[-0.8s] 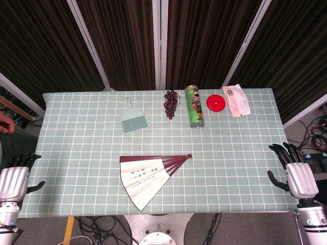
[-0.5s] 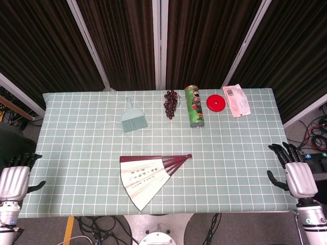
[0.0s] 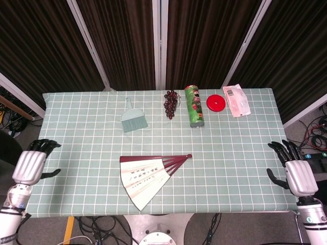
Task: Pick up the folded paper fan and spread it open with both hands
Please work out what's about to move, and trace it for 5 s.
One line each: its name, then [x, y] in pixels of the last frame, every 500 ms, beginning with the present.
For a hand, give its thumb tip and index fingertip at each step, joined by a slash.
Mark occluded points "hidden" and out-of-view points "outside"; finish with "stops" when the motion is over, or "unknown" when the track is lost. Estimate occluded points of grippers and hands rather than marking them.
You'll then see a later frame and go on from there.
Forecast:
paper folding fan with dark red ribs: [148, 177] [148, 177] [148, 177] [148, 177] [148, 177] [148, 178] [146, 173] [138, 154] [133, 146] [138, 147] [141, 144]
left robot hand: [60, 170]/[60, 145] [113, 153]/[121, 134] [134, 159]/[145, 140] [143, 161]/[153, 145] [151, 163]/[160, 151] [154, 164]/[160, 155] [153, 158]/[155, 151] [142, 147]/[141, 141] [133, 141]/[130, 135] [136, 140]/[133, 134] [139, 140]/[135, 134]
right robot hand: [268, 169]/[268, 144] [268, 168]/[268, 143] [269, 167]/[269, 143] [272, 167]/[272, 143] [274, 168]/[275, 143] [276, 168]/[278, 143] [270, 171]/[270, 146] [241, 172]/[236, 152] [199, 166]/[190, 150] [166, 159]/[163, 139] [156, 149]/[157, 131]

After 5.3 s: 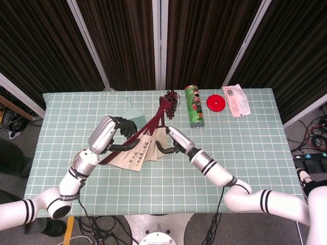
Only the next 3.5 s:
paper folding fan with dark red ribs: [142, 143] [151, 134] [154, 139] [152, 135] [152, 134] [146, 144] [140, 154] [142, 157]
left robot hand: [139, 140]/[135, 134] [123, 141]/[121, 136] [115, 148]/[121, 143] [110, 144]/[115, 138] [112, 145]/[117, 136] [114, 161]/[127, 144] [109, 172]/[128, 147] [106, 170]/[121, 142]
right robot hand: [157, 142]/[158, 128] [181, 129]/[178, 120] [199, 132]/[194, 125] [200, 131]/[195, 123] [198, 126]/[193, 119] [200, 135]/[195, 124] [212, 150]/[202, 137] [213, 151]/[203, 134]

